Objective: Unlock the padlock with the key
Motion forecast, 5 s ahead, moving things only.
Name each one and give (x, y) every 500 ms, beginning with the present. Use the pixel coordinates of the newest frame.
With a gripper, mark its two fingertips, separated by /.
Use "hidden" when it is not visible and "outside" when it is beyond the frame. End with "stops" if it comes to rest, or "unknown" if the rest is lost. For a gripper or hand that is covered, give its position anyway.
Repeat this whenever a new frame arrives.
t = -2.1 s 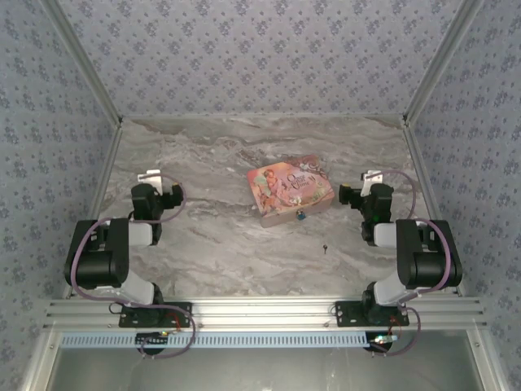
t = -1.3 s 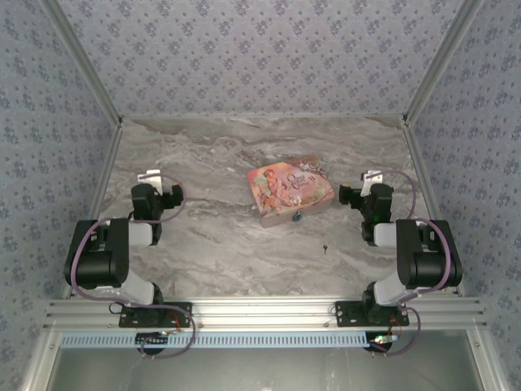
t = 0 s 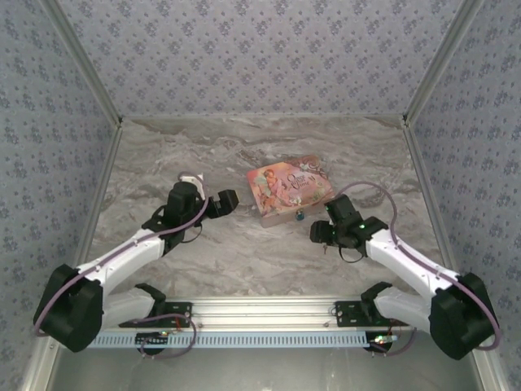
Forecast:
small metal key: (325, 248) (325, 248) (325, 248) (323, 247) (318, 231) (312, 198) (312, 179) (312, 176) (311, 177) (302, 184) (283, 198)
robot's left gripper: (213, 201)/(235, 195) (216, 200)/(238, 195) (216, 197)/(238, 192) (216, 196)/(238, 190) (219, 192)/(240, 188) (242, 175)/(257, 174) (280, 179)/(289, 177) (304, 183)/(309, 181) (306, 181)/(308, 180) (302, 183)/(302, 183) (285, 192)/(285, 192)
robot's right gripper: (315, 233)/(332, 236) (322, 241)/(332, 242) (323, 242)/(330, 242) (323, 242)/(325, 242) (322, 233)/(322, 233) (318, 190)/(318, 190) (320, 175)/(320, 175) (316, 175)/(316, 175) (313, 176)/(314, 176) (312, 182)/(316, 183) (301, 203)/(319, 190)

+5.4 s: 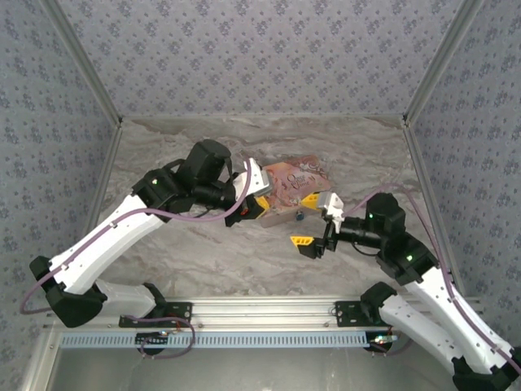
robot's left gripper: (267, 208)/(267, 208) (260, 212)/(260, 212) (260, 212)/(260, 212) (260, 214)/(260, 214) (260, 214)/(260, 214) (260, 214)/(260, 214) (260, 214)/(260, 214) (260, 215)/(260, 215) (260, 215)/(260, 215) (259, 216)/(259, 216) (256, 198)/(262, 217)
robot's right gripper: (291, 236)/(301, 205) (270, 233)/(273, 207) (264, 228)/(266, 211) (264, 224)/(265, 215) (264, 227)/(266, 212) (267, 226)/(269, 212) (264, 224)/(266, 213) (265, 221)/(266, 215) (265, 220)/(266, 215) (266, 219)/(266, 217) (272, 219)/(273, 218)

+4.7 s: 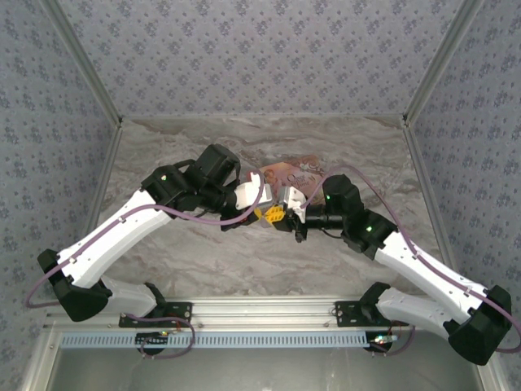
pink illustrated box: (291, 191) (291, 191) (291, 191) (291, 191) (291, 191) (291, 191) (291, 191) (291, 191) (291, 191) (287, 191) (272, 191)
small blue padlock: hidden hidden (296, 216) (298, 215) (299, 215) (300, 214) (300, 215) (300, 215) (298, 215) (293, 215) (270, 216)
small metal key: (264, 217) (279, 214) (295, 209) (297, 210) (300, 211) stops
robot's left gripper: (259, 216)/(259, 216) (247, 185)/(262, 210) (236, 191)/(263, 192) (243, 206)/(267, 200) (244, 210)/(267, 204) (239, 212)/(262, 205) (211, 214)/(233, 206) (238, 214)/(262, 208) (247, 213)/(271, 205) (243, 214)/(267, 207) (215, 208)/(237, 198)
robot's right gripper: (266, 218)/(266, 218) (282, 217)/(282, 216) (297, 212)/(298, 212) (301, 212)/(301, 212) (302, 213)/(302, 212) (304, 215)/(305, 215) (305, 216)/(305, 216) stops

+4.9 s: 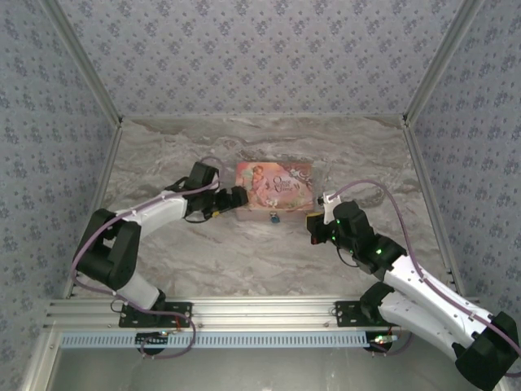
pink illustrated box: (274, 191) (261, 190) (261, 190) (261, 190) (260, 190) (256, 192) stops
small blue padlock: (274, 217) (255, 215) (254, 215) (256, 215) (253, 216) (246, 218) (243, 220) hidden hidden hidden hidden
small metal key: (304, 213) (299, 212) (287, 207) hidden hidden hidden hidden hidden hidden hidden hidden
robot's left gripper: (222, 211)/(244, 201) (202, 198)/(226, 191) (213, 219)/(234, 222) (233, 221)/(250, 229) (238, 220)/(255, 228) (239, 218)/(254, 225) (239, 220)/(254, 227) (241, 219)/(253, 223) (246, 221)/(254, 224) stops
robot's right gripper: (308, 217)/(308, 217) (301, 216)/(301, 216) (287, 208)/(287, 208) (279, 198)/(280, 198) (280, 198)/(280, 198) (270, 205)/(271, 205) stops

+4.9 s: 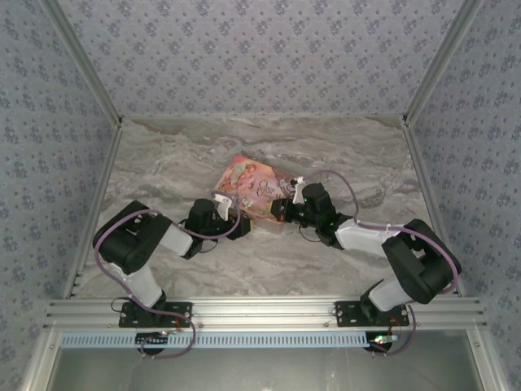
pink illustrated box: (255, 194) (257, 194) (264, 188) (268, 186) stops
small metal key: hidden hidden (278, 219) (276, 231) (273, 227) (270, 224) (267, 221) (267, 220) stops
robot's left gripper: (248, 221)/(253, 222) (249, 222)/(252, 222) (252, 218)/(256, 217) (259, 214)/(262, 212) stops
robot's right gripper: (270, 206)/(270, 206) (270, 209)/(271, 209) (280, 222)/(281, 222) (278, 235)/(279, 234) (272, 227)/(273, 227) (270, 223)/(270, 223) (271, 225)/(272, 225) (271, 224)/(271, 224) stops

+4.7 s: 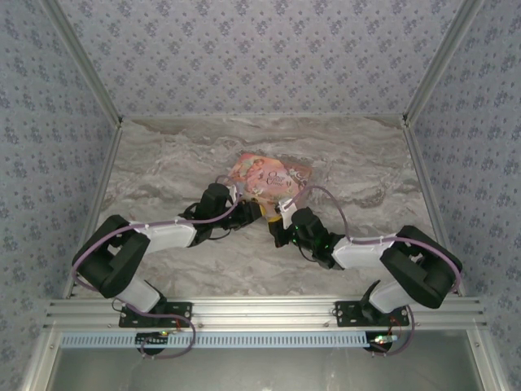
pink illustrated box: (269, 184) (267, 183) (265, 182) (265, 181) (267, 181) (265, 186) (260, 194) stops
small metal key: (266, 218) (265, 215) (264, 213) (265, 212) (266, 211) (265, 218) (262, 229) hidden hidden hidden hidden
robot's left gripper: (260, 214)/(263, 213) (260, 213)/(263, 212) (260, 211)/(263, 210) (259, 208)/(262, 206) (262, 210)/(265, 208) (257, 214)/(266, 207) (238, 223)/(245, 214) (239, 231)/(244, 222) (247, 234)/(250, 226) (255, 229)/(256, 224) (256, 226)/(257, 224)
robot's right gripper: (270, 221)/(270, 221) (268, 220)/(268, 219) (265, 214)/(265, 214) (264, 211)/(264, 211) (267, 214)/(268, 213) (267, 215)/(268, 215) (261, 229)/(262, 229) (258, 232)/(258, 232) (259, 232)/(259, 232) (259, 232)/(259, 232) (259, 228)/(266, 229)

